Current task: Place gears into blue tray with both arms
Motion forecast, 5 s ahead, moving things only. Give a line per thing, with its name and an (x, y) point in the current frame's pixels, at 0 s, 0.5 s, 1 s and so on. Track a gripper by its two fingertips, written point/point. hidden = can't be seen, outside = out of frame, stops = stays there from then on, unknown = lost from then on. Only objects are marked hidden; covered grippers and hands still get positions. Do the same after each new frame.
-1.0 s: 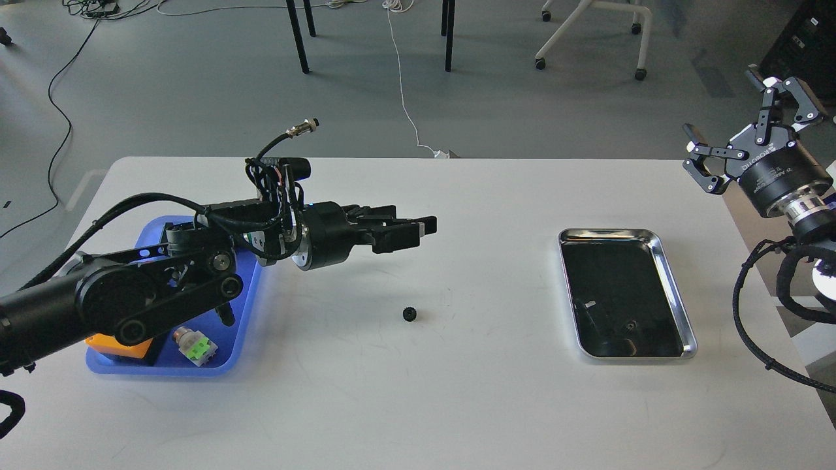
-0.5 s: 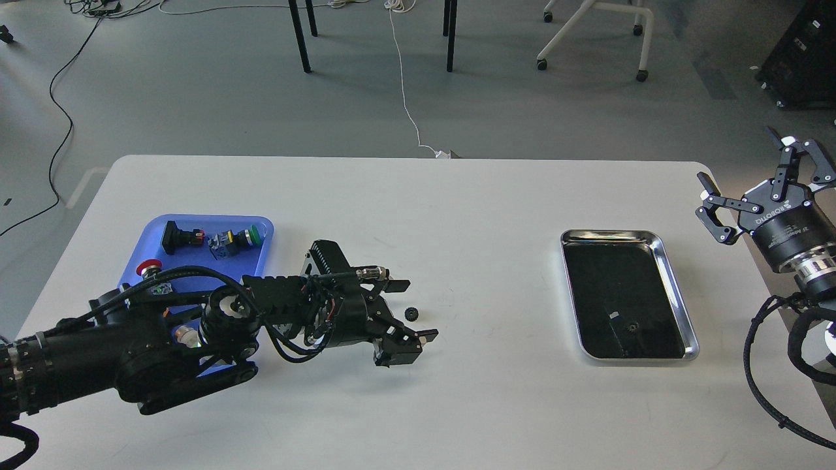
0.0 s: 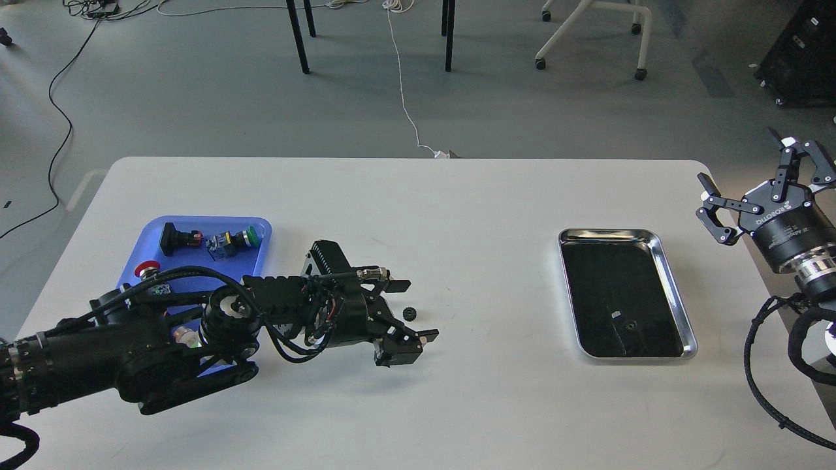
small black gear: (410, 313) (410, 313) (410, 313) (403, 310) (295, 253) (230, 266) (222, 277) stops
robot's left gripper: (436, 332)/(411, 291) (448, 322)/(425, 288) (430, 322)/(417, 299) (410, 318)/(406, 310) (325, 253)/(319, 247) (227, 271)/(216, 264) (236, 260)/(199, 244) (170, 53)/(167, 97) outside/(167, 42) outside/(161, 46) outside/(139, 39)
robot's right gripper: (767, 130)/(705, 171) (776, 127)/(713, 168) (779, 126)/(715, 167) (783, 123)/(719, 166) (793, 121)/(727, 164) (791, 118)/(725, 161) (794, 116)/(727, 159) (790, 40)/(730, 100) (582, 117)/(605, 148) (572, 272)/(605, 251) (626, 317)/(651, 294)

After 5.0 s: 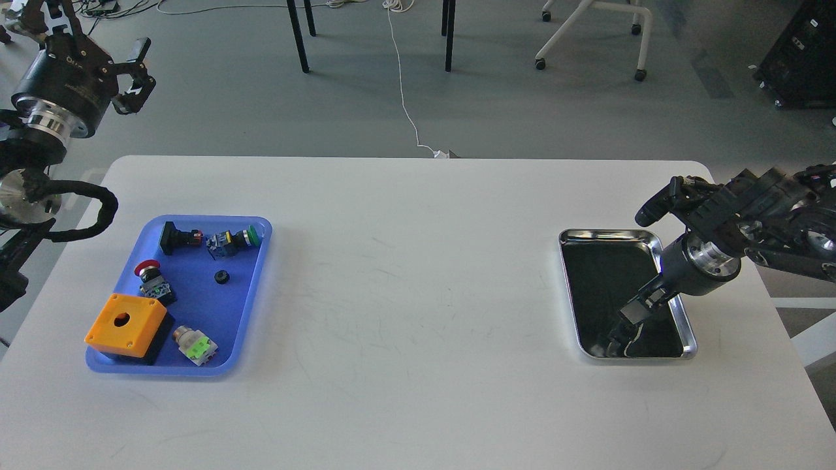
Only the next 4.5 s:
small black gear: (631, 325) (631, 325) (631, 325) hidden hidden hidden (409, 319) stops
robot's left gripper: outside/(139, 39) outside/(137, 42) outside/(134, 46) outside/(126, 44) outside/(125, 45) outside/(127, 49) outside/(119, 46) outside/(108, 38) outside/(178, 6) outside/(193, 0)
robot's right gripper: (625, 316)/(651, 293) (619, 334)/(640, 316) (627, 333)/(633, 326) (592, 292)/(599, 286) (415, 310)/(421, 303) (401, 324)/(410, 315) (405, 330)/(426, 309) (367, 202)/(403, 197) (572, 66)/(580, 105) (589, 60)/(592, 102)

